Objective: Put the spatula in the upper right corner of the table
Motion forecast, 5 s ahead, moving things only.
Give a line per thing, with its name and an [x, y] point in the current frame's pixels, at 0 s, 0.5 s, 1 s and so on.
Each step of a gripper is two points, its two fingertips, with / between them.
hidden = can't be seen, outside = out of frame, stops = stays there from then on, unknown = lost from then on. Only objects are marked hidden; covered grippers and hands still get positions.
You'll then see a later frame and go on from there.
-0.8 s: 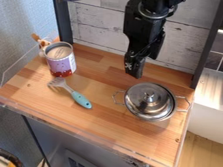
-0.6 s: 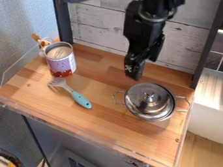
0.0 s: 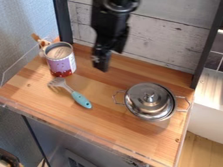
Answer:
gray spatula with teal handle: [70, 92] [70, 92] [70, 93] [70, 93] [68, 89] [66, 84] [77, 74] [108, 56] [128, 50] [133, 61] [138, 71]
black robot gripper: [103, 71]/[119, 53] [72, 80]/[90, 65] [72, 91]/[88, 79] [72, 102]/[86, 93] [70, 99]/[83, 91] [68, 93]/[80, 86] [80, 82]/[90, 75] [111, 65]/[119, 57] [133, 59]/[139, 50] [140, 70]/[145, 62] [146, 81]/[151, 74]

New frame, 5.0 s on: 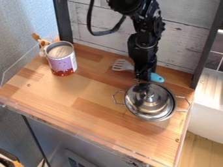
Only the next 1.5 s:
black robot gripper: [146, 81]/[151, 74] [146, 83]/[154, 67] [147, 70]/[158, 51] [133, 53]/[147, 31]

